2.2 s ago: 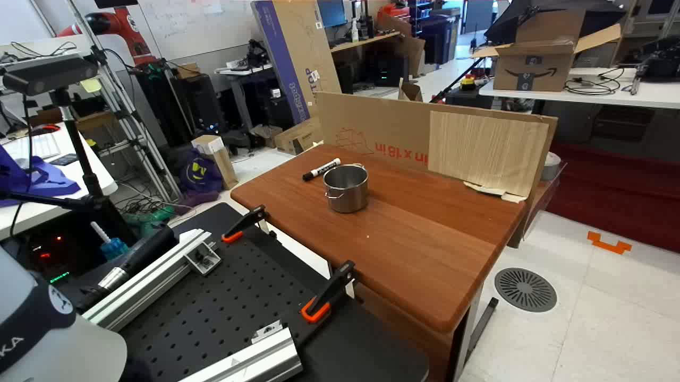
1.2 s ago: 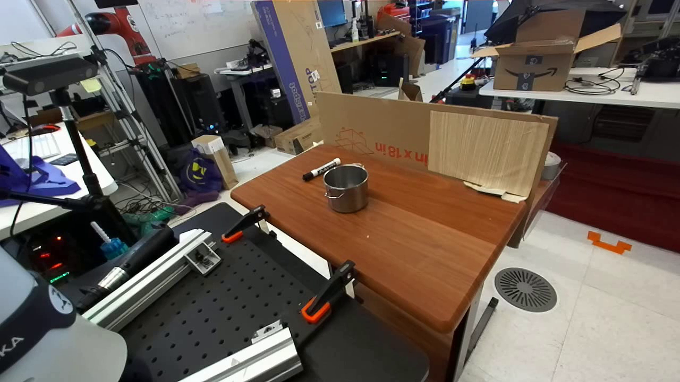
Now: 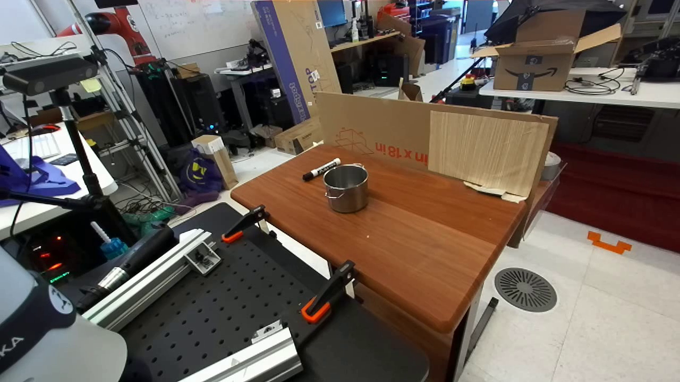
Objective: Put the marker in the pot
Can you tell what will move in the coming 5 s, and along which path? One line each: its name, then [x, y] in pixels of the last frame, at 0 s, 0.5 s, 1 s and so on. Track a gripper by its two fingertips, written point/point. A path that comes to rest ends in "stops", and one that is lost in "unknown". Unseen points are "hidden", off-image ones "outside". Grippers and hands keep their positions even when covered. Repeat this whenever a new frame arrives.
gripper: outside outside outside outside outside outside outside outside [327, 21]/[285, 23] [330, 49]/[293, 48] [322, 93]/[289, 89]

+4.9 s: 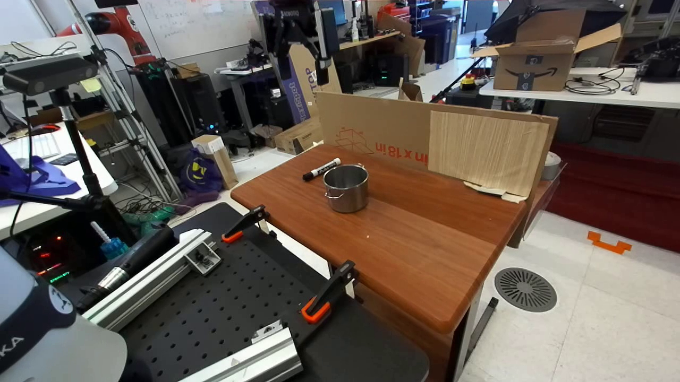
gripper: [323, 84]/[289, 80] [321, 112]/[291, 107] [315, 143]/[289, 136] [313, 166]/[291, 156] [322, 176]/[303, 166] [323, 183]/[306, 175] [318, 181]/[311, 178] [319, 179]/[314, 178] [328, 159]/[323, 157] [324, 158]/[313, 153] [320, 166]/[301, 159]

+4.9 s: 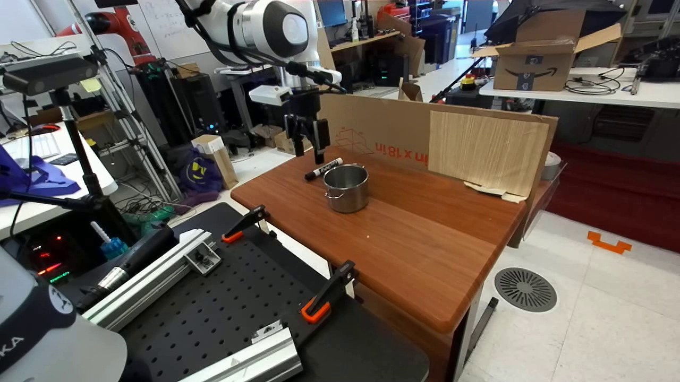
black and white marker: [324, 170] [325, 171] [325, 171] [327, 170] [327, 153] [323, 144] [320, 153] [318, 162] [325, 169] [333, 177] [339, 183]
gripper: [320, 163]/[302, 156] [324, 174]/[306, 167] [326, 179]/[316, 175] [323, 176]/[319, 175] [322, 158]/[318, 157] [316, 150]/[311, 148] [307, 156]/[303, 155] [310, 166]/[305, 164] [320, 175]/[315, 173] [327, 181]/[322, 179] [334, 181]/[324, 178]

